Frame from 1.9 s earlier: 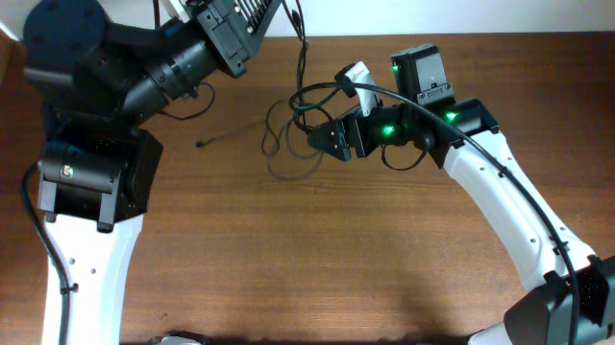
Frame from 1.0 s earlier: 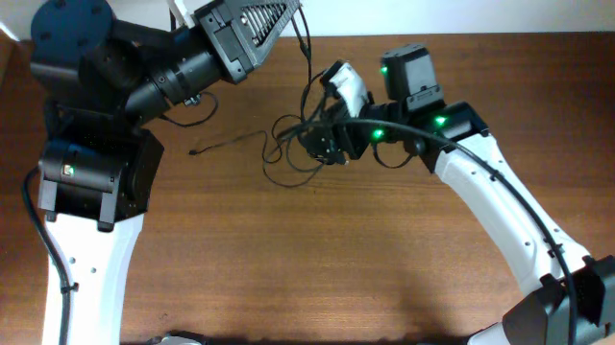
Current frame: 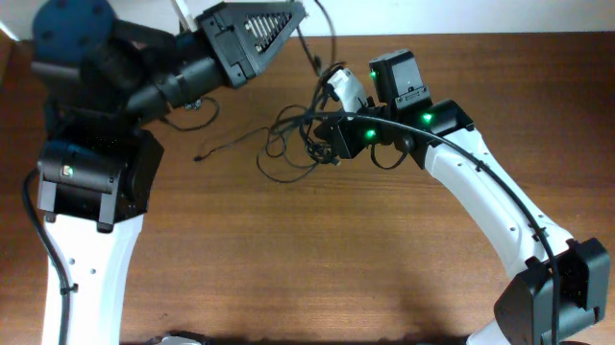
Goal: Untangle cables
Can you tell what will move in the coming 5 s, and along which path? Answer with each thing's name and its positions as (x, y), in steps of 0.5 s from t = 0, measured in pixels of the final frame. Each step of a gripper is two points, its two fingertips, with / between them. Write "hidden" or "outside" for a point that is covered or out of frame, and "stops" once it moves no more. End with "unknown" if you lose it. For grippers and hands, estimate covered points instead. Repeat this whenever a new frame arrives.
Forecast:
thick black USB cable: (312, 117) (314, 120) (315, 124) (307, 115) (317, 110) (325, 114) (333, 118) stops
thin black cable: (284, 150) (303, 144) (322, 138) (332, 127) (357, 109) (356, 111) stops
robot's left gripper: (292, 12)/(292, 12) (170, 52)/(170, 52) (95, 80)/(95, 80) (51, 101)/(51, 101) (66, 107)/(66, 107) (97, 112)/(115, 96) (191, 106)/(223, 88) (276, 118)/(310, 102) (298, 131)/(316, 94) (310, 127)/(319, 97) (308, 120)/(314, 97)
robot's right gripper: (318, 130)/(319, 130) (353, 132)/(353, 132) (368, 136)/(368, 136) (392, 128)/(392, 128) (412, 117)/(414, 118) (412, 117)/(412, 117) (389, 105)/(390, 105) stops

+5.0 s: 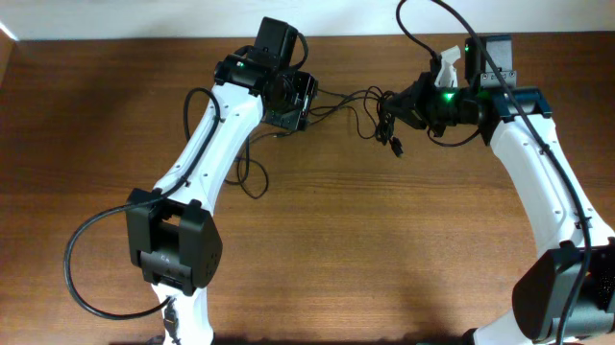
thick black USB cable: (336, 120) (336, 120) (336, 120) (335, 118) (328, 113) (318, 107) (244, 124) (233, 124) (267, 122) (293, 129) (276, 129)
thin black cable: (354, 113) (354, 113) (354, 113) (354, 113) (352, 112) (347, 110) (267, 133) (248, 137) (271, 141) (300, 155) (285, 160)
robot's left gripper: (308, 120)/(314, 97) (312, 120)/(317, 100) (312, 123)/(316, 105) (311, 115)/(311, 113) (295, 98)/(295, 98) (257, 73)/(257, 73) (189, 53)/(189, 53) (183, 43)/(183, 43) (237, 14)/(237, 14) (268, 4)/(268, 4) (266, 4)/(266, 4)
robot's right gripper: (385, 105)/(385, 105) (385, 105)/(386, 105) (385, 104)/(385, 104) (386, 103)/(386, 103) (395, 112)/(395, 112) (396, 125)/(396, 126) (425, 125)/(428, 127) (427, 124)/(432, 127) (357, 98)/(368, 104) (302, 119)/(319, 125) (283, 135)/(305, 139)

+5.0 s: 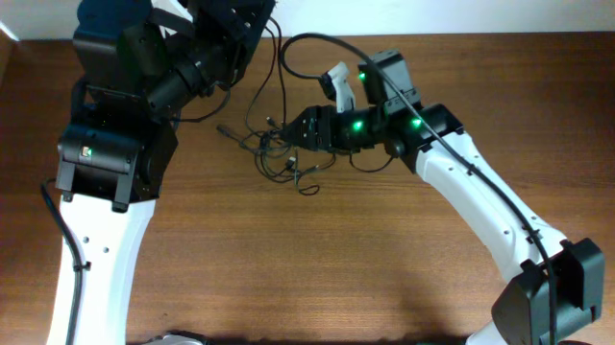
thick black USB cable: (276, 129) (270, 119) (294, 104) (310, 101) (272, 125) (222, 156) (252, 170) (334, 172) (326, 171) (318, 169) (313, 165)
thin black cable: (285, 160) (278, 150) (312, 133) (341, 130) (299, 141) (240, 155) (268, 168) (356, 179) (350, 180) (344, 182) (337, 180)
robot's left gripper: (266, 4)/(266, 4) (266, 3)/(266, 3) (266, 5)/(266, 5) (206, 37)/(206, 37) (167, 62)/(167, 62) (111, 82)/(111, 82) (184, 28)/(184, 28) (327, 20)/(327, 20) (336, 20)/(336, 20) (328, 9)/(328, 9) (282, 17)/(282, 17)
robot's right gripper: (283, 135)/(305, 139) (281, 135)/(304, 136) (330, 127)/(330, 127) (388, 128)/(388, 128) (398, 126)/(399, 126) (427, 120)/(452, 136) (393, 107)/(421, 127) (353, 111)/(378, 123) (309, 143)/(337, 143) (331, 148)/(334, 149) (361, 121)/(379, 128)

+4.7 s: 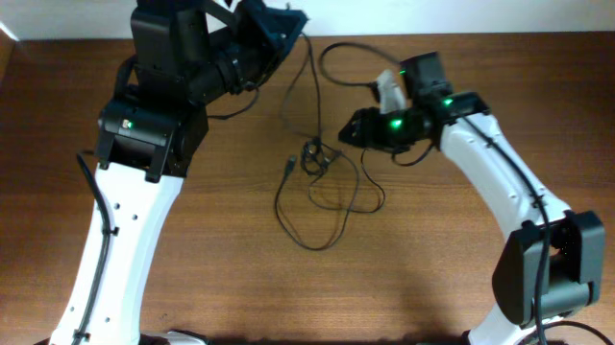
thick black USB cable: (315, 168) (311, 163) (307, 158) (303, 153) (308, 153) (304, 165) (296, 175) (287, 182) (283, 180) stops
thin black cable: (341, 182) (335, 179) (328, 176) (322, 172) (326, 174) (324, 179) (316, 180) (309, 180) stops
robot's left gripper: (298, 19)/(298, 19) (278, 15)/(278, 15) outside outside outside (255, 35)/(255, 35) (224, 63)/(228, 58) (149, 120)/(195, 86) (209, 171)/(249, 160) (249, 181)/(270, 182) (237, 179)/(258, 183)
robot's right gripper: (342, 135)/(363, 140) (345, 127)/(362, 125) (297, 123)/(326, 108) (297, 102)/(312, 100) (358, 102)/(361, 102) (382, 105)/(385, 106) (346, 117)/(375, 123) (348, 119)/(380, 126) stops

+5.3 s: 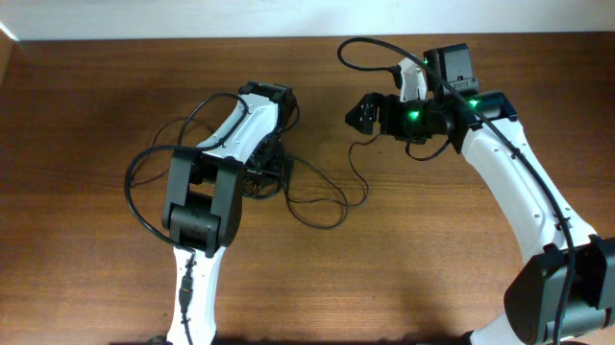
thick black USB cable: (283, 180) (281, 181) (280, 181) (278, 180) (285, 167) (315, 141) (334, 129) stops
thin black cable: (309, 180) (307, 180) (305, 180) (302, 178) (308, 166) (307, 151) stops
robot's left gripper: (242, 183)/(259, 187) (244, 187)/(250, 189) (237, 188)/(243, 189) (235, 191)/(240, 193) (243, 184)/(243, 184) (321, 101)/(321, 101) (344, 99)/(344, 99) (331, 104)/(331, 104) (338, 107)/(338, 107) stops
robot's right gripper: (348, 118)/(384, 126) (348, 117)/(384, 125) (348, 117)/(384, 126) (348, 120)/(384, 128) (348, 120)/(384, 128) (337, 123)/(367, 132) (335, 122)/(364, 131) (350, 112)/(380, 124) (350, 112)/(383, 124) (344, 120)/(380, 130) (367, 125)/(409, 137)

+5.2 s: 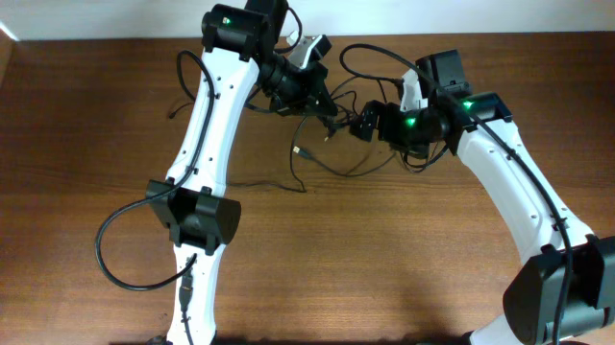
thick black USB cable: (338, 131) (338, 131) (338, 131) (338, 131) (338, 131) (338, 131) (338, 132) (337, 132) (340, 136) (332, 132) (322, 126)
robot's left gripper: (336, 111)/(336, 111) (335, 112)/(335, 112) (335, 112)/(335, 112) (335, 112)/(335, 112) (335, 112)/(335, 112) (334, 111)/(334, 111) (330, 109)/(330, 109) (331, 111)/(331, 111) (342, 112)/(342, 112) (326, 117)/(326, 117) (277, 108)/(277, 108)
robot's right gripper: (350, 129)/(387, 143) (344, 131)/(379, 146) (344, 131)/(379, 146) (344, 131)/(379, 146) (343, 131)/(378, 146) (339, 125)/(372, 139) (333, 119)/(363, 132) (337, 115)/(369, 128) (353, 125)/(391, 138) (364, 132)/(406, 146) (384, 133)/(427, 149)

